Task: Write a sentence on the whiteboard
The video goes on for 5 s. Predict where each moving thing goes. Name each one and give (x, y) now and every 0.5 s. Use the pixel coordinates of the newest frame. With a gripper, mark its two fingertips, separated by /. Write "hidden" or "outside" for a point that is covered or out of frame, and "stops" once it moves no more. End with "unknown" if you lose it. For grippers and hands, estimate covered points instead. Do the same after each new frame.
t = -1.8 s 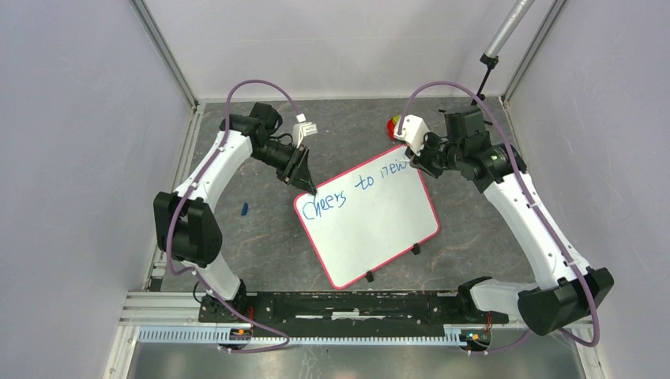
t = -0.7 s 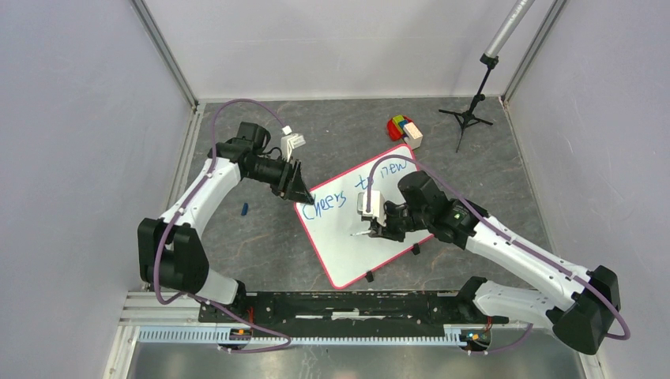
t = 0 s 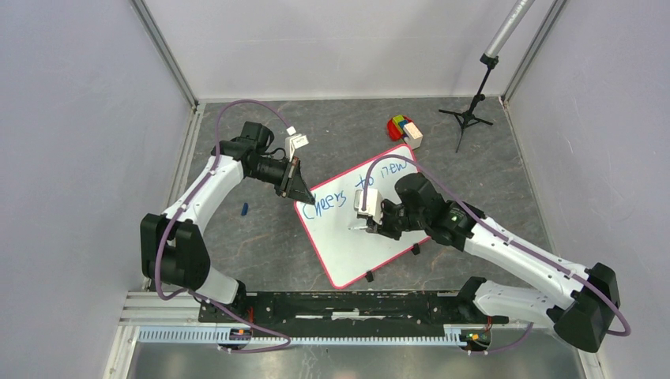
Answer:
white marker pen: (366, 228) (356, 232) (354, 229) (351, 229) (351, 232) (357, 234) (355, 239) (355, 238) (356, 230) (356, 227) (360, 222)
robot's right gripper: (366, 229)/(367, 226) (356, 233)/(356, 230) (356, 227)/(357, 225) (351, 230)/(351, 227) (354, 234)/(354, 231) (361, 233)/(362, 230) (357, 240)/(357, 237) (357, 235)/(357, 232) (361, 230)/(361, 227) (358, 228)/(358, 225) (367, 220)/(368, 217)

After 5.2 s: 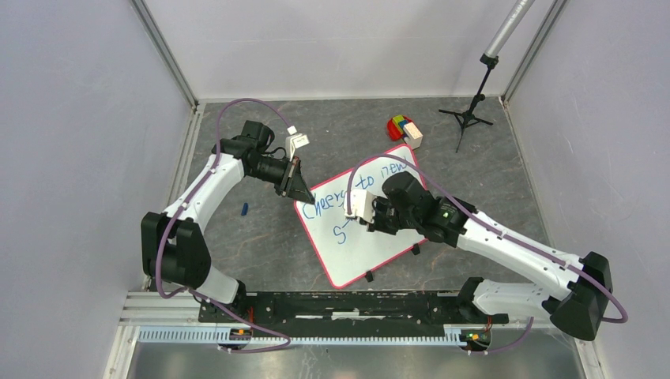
robot's right gripper: (367, 221)/(368, 218) (361, 221)/(361, 218) (362, 225)/(363, 222) (367, 235)/(367, 232) (371, 229)/(371, 226) (375, 222)/(375, 219) (371, 221)/(372, 218) (370, 224)/(371, 221) (373, 229)/(374, 226) (375, 222)/(376, 219) (375, 220)/(375, 217)

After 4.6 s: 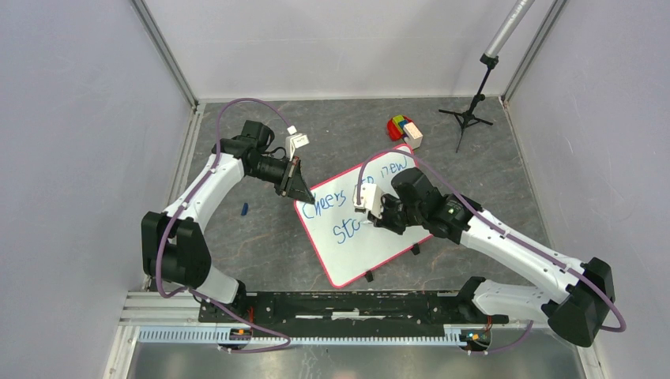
white marker pen: (374, 220) (374, 219) (377, 221) (379, 217) (377, 215) (378, 217) (380, 220) (381, 219) (381, 214) stops
robot's right gripper: (375, 222)/(376, 219) (375, 220)/(375, 217) (377, 223)/(378, 220) (381, 217)/(381, 215) (378, 215)/(379, 213) (380, 217)/(381, 214) (384, 224)/(384, 221) (383, 222)/(383, 219) (384, 215)/(385, 213) stops

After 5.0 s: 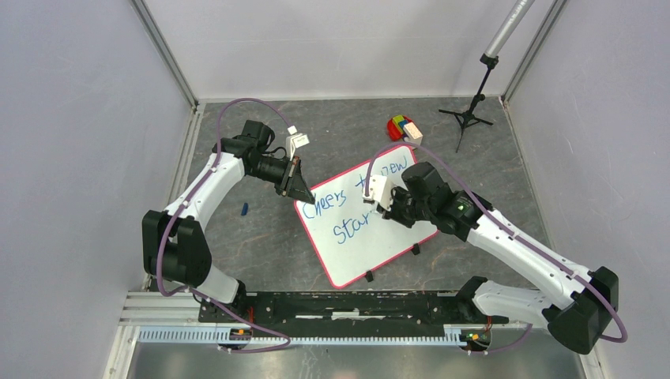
robot's right gripper: (386, 213)/(386, 211) (390, 210)/(391, 207) (388, 206)/(389, 203) (386, 205)/(387, 203) (391, 216)/(391, 213) (394, 217)/(395, 215) (393, 207)/(394, 204) (398, 206)/(399, 203) (397, 205)/(398, 202) stops

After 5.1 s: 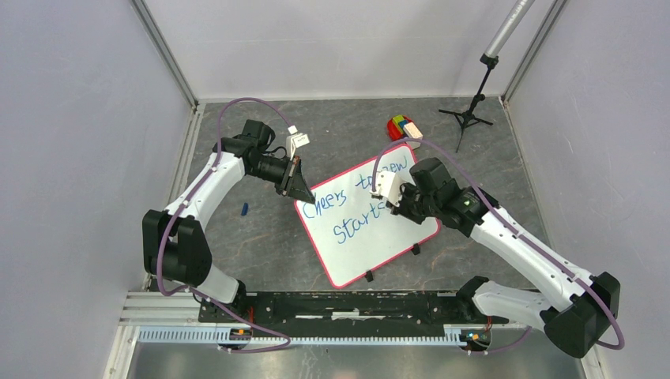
white marker pen: (393, 206) (393, 210) (393, 211) (397, 208) (395, 206) (392, 199) (384, 180) (380, 168) (379, 161) (376, 162) (372, 166)
blue marker cap: (245, 209) (245, 209) (245, 209) (245, 209) (245, 209) (245, 209) (245, 209) hidden hidden hidden (264, 173)
robot's left gripper: (315, 201)/(315, 201) (315, 201)/(315, 201) (315, 201)/(315, 201) (315, 201)/(315, 201) (315, 201)/(315, 201) (313, 198)/(316, 201) (271, 154)/(282, 158) (227, 199)/(239, 199) (239, 211)/(248, 213) (244, 210)/(245, 210) (267, 175)/(267, 175)
robot's right gripper: (399, 209)/(400, 206) (399, 215)/(399, 212) (400, 218)/(401, 215) (405, 211)/(406, 208) (404, 209)/(405, 206) (403, 207)/(404, 204) (389, 182)/(390, 179) (380, 163)/(381, 160) (379, 160)/(380, 157) (379, 161)/(381, 158) (371, 169)/(372, 166)

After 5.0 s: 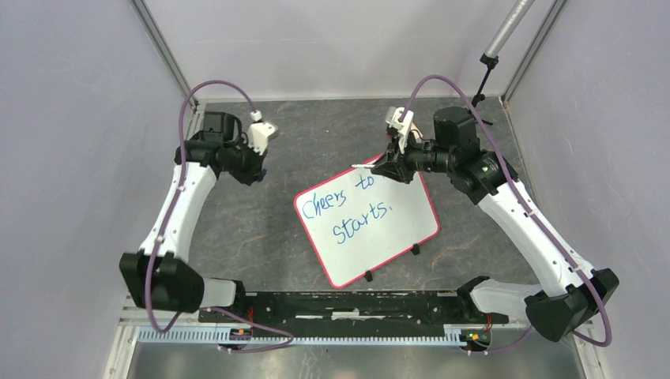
white marker pen: (372, 166) (364, 184) (357, 200) (356, 200) (355, 200) (355, 200) (355, 200) (356, 198) (356, 197) (355, 198) hidden
blue marker cap: (264, 173) (294, 189) (322, 205) (324, 206) (327, 207) (327, 207) (327, 207) (328, 204) (330, 203) (333, 202) hidden
robot's left gripper: (261, 177)/(261, 177) (309, 197)/(309, 197) (317, 205)/(317, 205) (319, 208)/(319, 208) (321, 209)/(321, 209) (321, 209)/(321, 209) (321, 210)/(321, 210) (323, 209)/(323, 209) (325, 201)/(325, 201) (328, 202)/(328, 202) (335, 205)/(335, 205)
robot's right gripper: (372, 168)/(373, 165) (363, 184)/(364, 182) (358, 201)/(358, 199) (355, 201)/(355, 199) (354, 203)/(354, 200) (355, 202)/(355, 199) (354, 203)/(354, 200) (355, 202)/(355, 199) (355, 198)/(355, 195) (355, 198)/(355, 196) (352, 203)/(353, 200)

